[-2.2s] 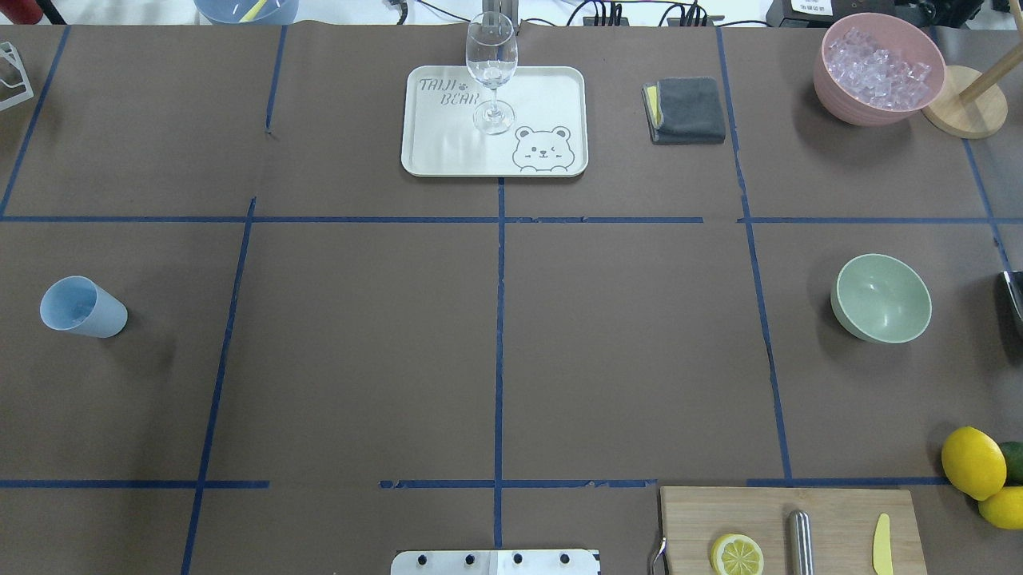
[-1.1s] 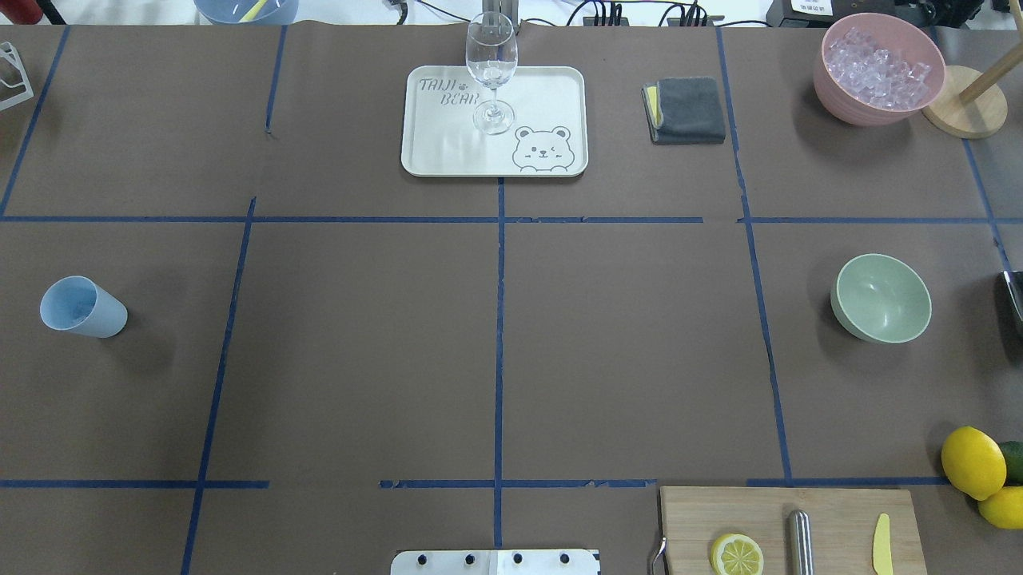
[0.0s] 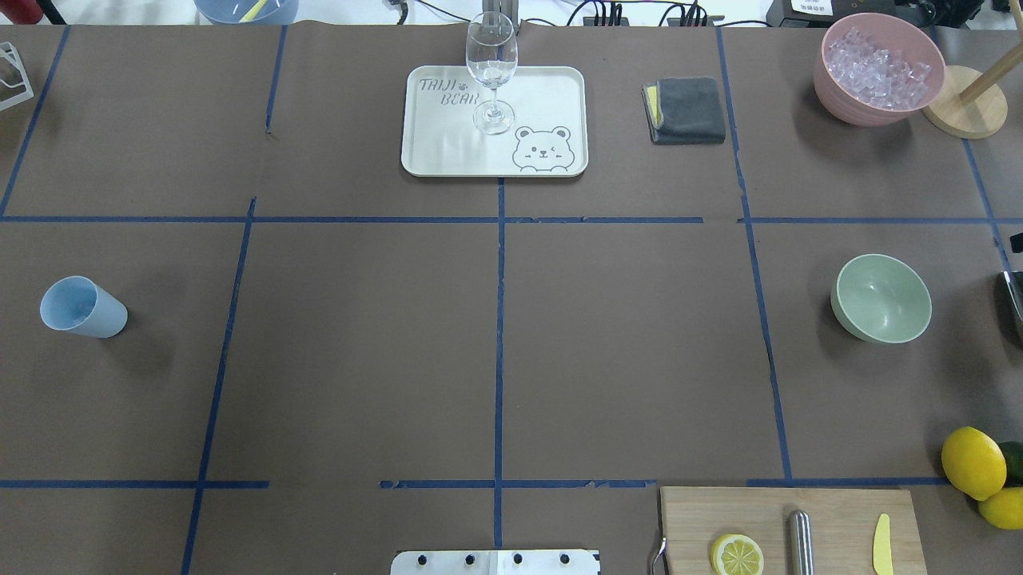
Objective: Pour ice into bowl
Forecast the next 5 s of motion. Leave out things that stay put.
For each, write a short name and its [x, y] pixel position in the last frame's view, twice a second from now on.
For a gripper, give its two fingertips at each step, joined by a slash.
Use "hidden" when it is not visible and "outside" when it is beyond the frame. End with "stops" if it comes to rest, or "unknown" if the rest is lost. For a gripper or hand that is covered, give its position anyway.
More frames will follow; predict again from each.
green bowl: [881, 299] [881, 299] [880, 299] [872, 300] [815, 297] [655, 274] [486, 315] [420, 303] [368, 295] [353, 303] [352, 303]
robot's left gripper: outside outside outside outside outside/[33, 288] outside/[26, 306] outside/[62, 311] [25, 308]/[88, 308] [36, 305]/[98, 305] [41, 303]/[103, 303] [29, 298]/[93, 300]
robot's right gripper: [1011, 247]/outside [902, 293]/[953, 299] [886, 309]/[930, 314] [898, 312]/[902, 313] [861, 300]/[863, 300] [696, 281]/[698, 282] [529, 330]/[532, 331] [433, 323]/[437, 323] [413, 310]/[417, 311] [398, 317]/[401, 317] [397, 316]/[400, 317]

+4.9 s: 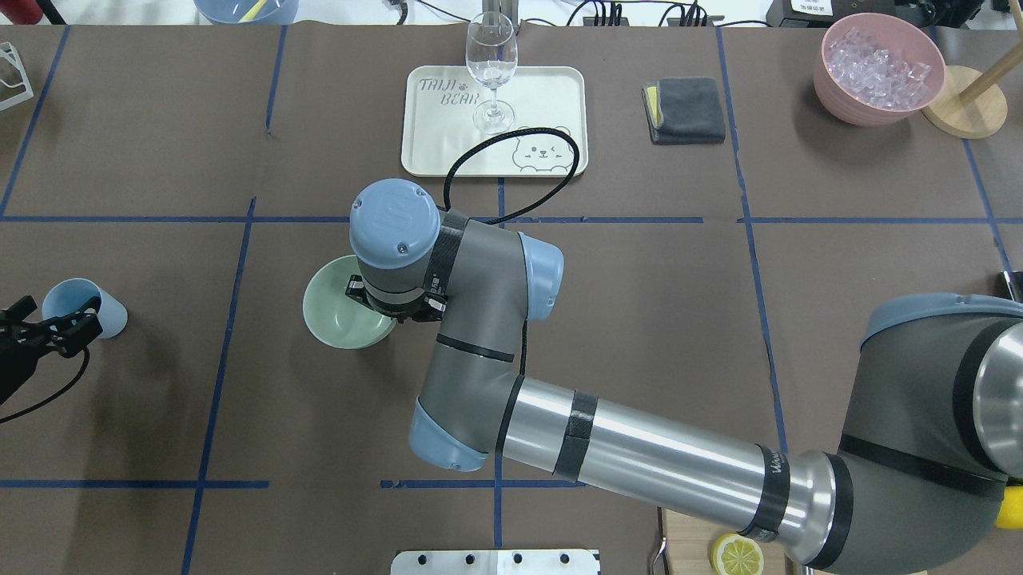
robot's left gripper: [34, 300]/[97, 301] [24, 295]/[89, 299] [25, 298]/[90, 302] [34, 299]/[98, 303] [38, 298]/[101, 302] [37, 297]/[101, 301] [36, 299]/[100, 303] [39, 309]/[102, 312] [60, 307]/[121, 310] [54, 299]/[117, 301] [62, 297]/[124, 299]
robot's right gripper: [397, 316]/[400, 317] [397, 318]/[402, 319] [372, 314]/[420, 326] [365, 311]/[425, 327] [364, 311]/[424, 327] [364, 307]/[424, 324] [362, 298]/[423, 316] [363, 292]/[424, 310] stops

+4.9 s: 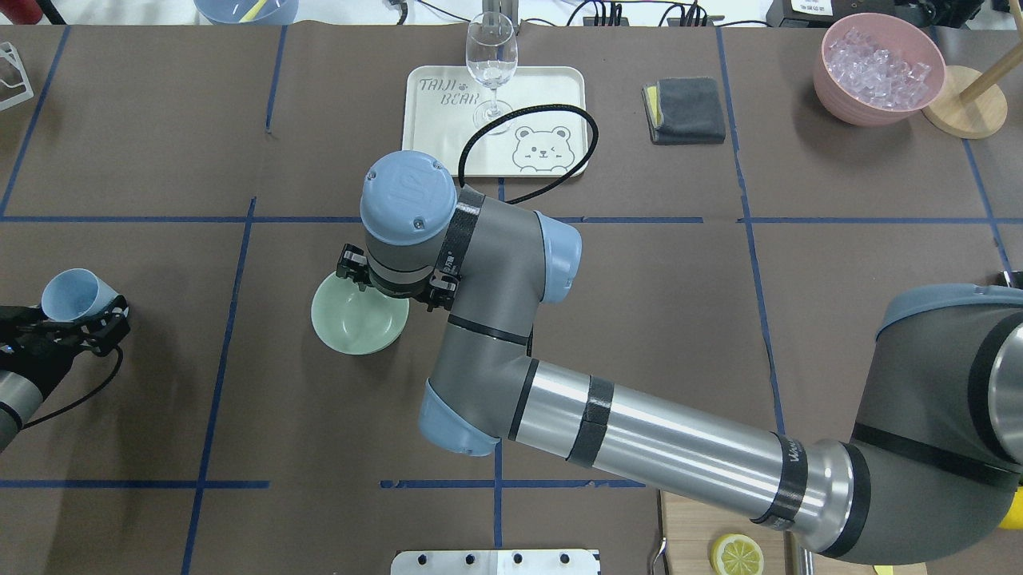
light blue cup: [83, 300] [89, 294] [105, 281] [158, 264] [208, 258] [251, 255] [253, 268] [261, 268] [268, 268] [275, 267] [279, 263]
small batch of ice cubes: hidden hidden hidden hidden hidden [249, 261] [252, 276] [271, 285] [290, 287] [310, 289] [351, 310]
robot's left gripper: [59, 297]/[121, 300] [73, 293]/[120, 295] [97, 278]/[141, 283] [151, 259]/[197, 266] [225, 238]/[271, 252] [229, 236]/[273, 259] [233, 242]/[266, 269] [254, 241]/[270, 270] [270, 242]/[275, 270] [281, 246]/[274, 272] [290, 243]/[277, 268]
robot's right gripper: [366, 286]/[427, 305] [373, 282]/[435, 301] [391, 271]/[454, 291] [462, 269]/[524, 290] [496, 272]/[557, 291] [504, 274]/[565, 293] stops

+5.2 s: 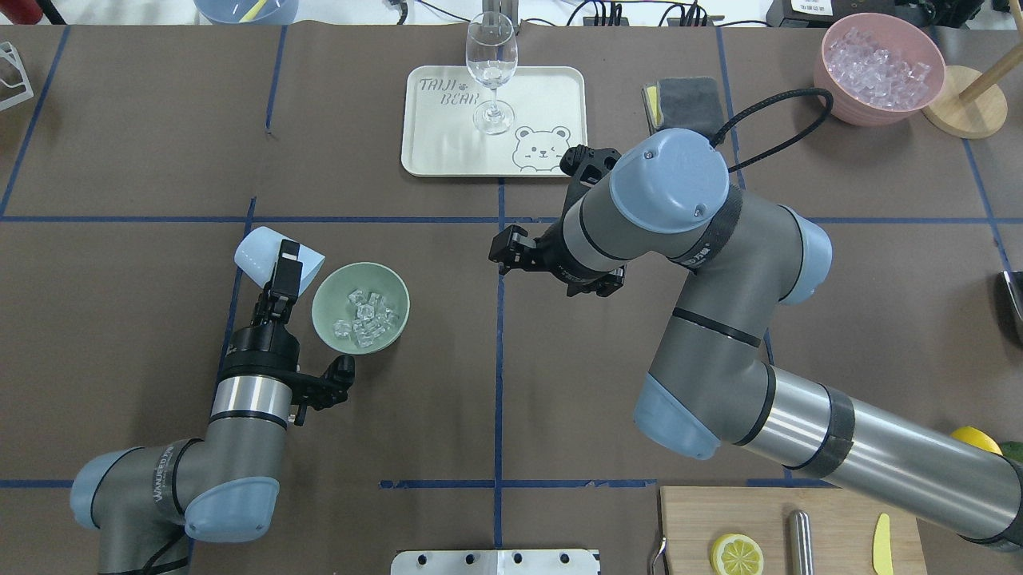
light blue cup: [280, 262] [282, 257] [289, 258] [297, 263] [309, 276] [312, 283] [277, 270] [222, 249] [170, 235] [127, 241] [83, 247]
robot's left gripper: [290, 242]/[277, 267] [291, 235]/[280, 262] [286, 228]/[293, 258] [288, 233]/[306, 265] [296, 247]/[321, 281] [297, 266]/[333, 297] [268, 252]/[308, 279] [211, 233]/[255, 258] [145, 223]/[192, 248] [98, 234]/[146, 255] [74, 240]/[120, 256]
robot's right gripper: [504, 269]/[566, 289] [503, 268]/[565, 288] [501, 268]/[563, 288] [501, 268]/[563, 288] [502, 267]/[564, 287] [503, 265]/[565, 285] [502, 264]/[564, 285] [501, 262]/[564, 283] [535, 262]/[599, 284] [563, 251]/[626, 275] [573, 250]/[635, 274]

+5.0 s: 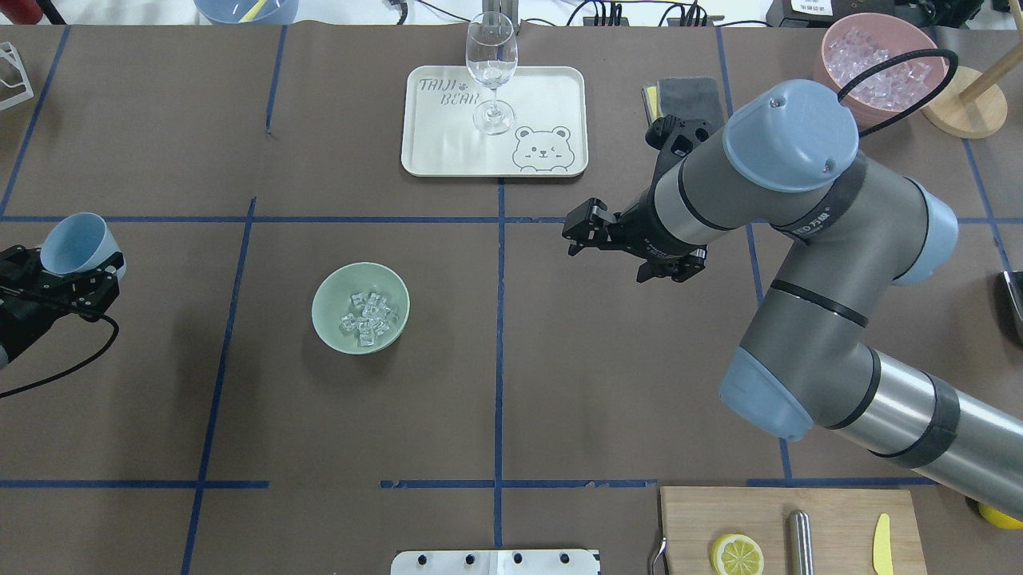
light blue cup: [82, 248] [58, 247] [47, 251] [68, 270] [89, 289] [91, 295] stops
robot's left gripper: [73, 241]/[119, 256] [37, 234]/[84, 239] [37, 252]/[83, 253] [60, 277]/[104, 279] [78, 286]/[121, 288] [69, 290]/[127, 293] [64, 290]/[125, 297] [47, 289]/[111, 298] [37, 272]/[102, 283] [10, 236]/[79, 253] outside/[61, 232]
robot's right gripper: [573, 250]/[635, 274] [574, 248]/[637, 273] [576, 245]/[638, 270] [577, 243]/[640, 269] [580, 238]/[643, 264] [580, 238]/[643, 264] [529, 271]/[593, 291] [478, 288]/[541, 305] [434, 290]/[497, 306] [388, 280]/[450, 294] [374, 302]/[433, 314]

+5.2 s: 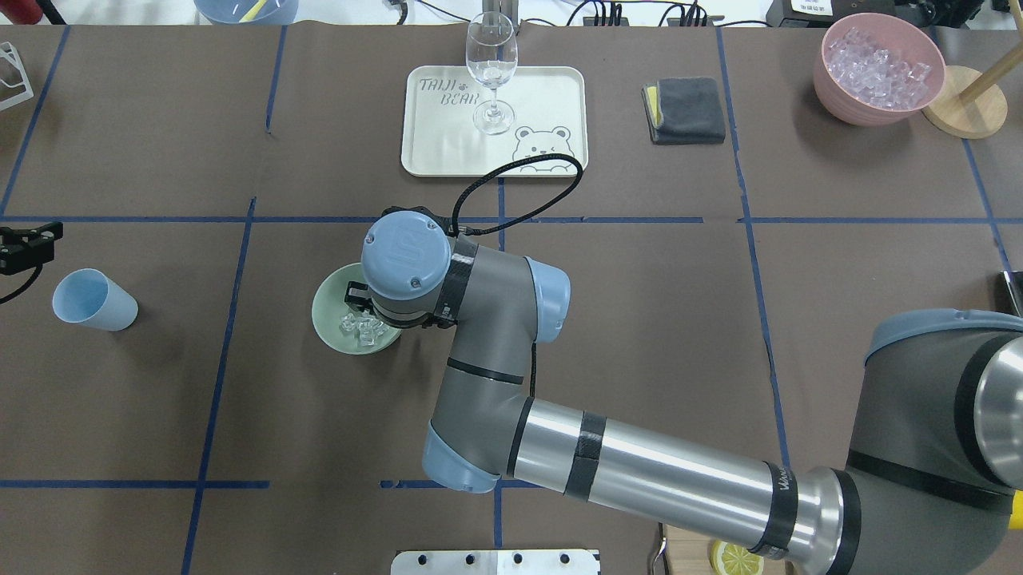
green bowl: [360, 308] [349, 294] [369, 276] [484, 246] [665, 238] [791, 265] [890, 290] [900, 298] stops
small batch of ice cubes: [368, 318] [355, 308] [371, 293] [478, 266] [653, 257] [776, 282] [871, 305] [881, 311] stops
robot's left gripper: outside/[59, 226] outside/[65, 193] outside/[58, 198] outside/[19, 216] outside outside outside outside outside outside outside
robot's right gripper: [376, 312]/[428, 322] [397, 321]/[401, 322] [397, 283]/[401, 283] [534, 257]/[537, 258] [718, 231]/[721, 231] [871, 259]/[874, 259] [926, 294]/[929, 295] [929, 297]/[945, 298] [980, 261]/outside outside outside

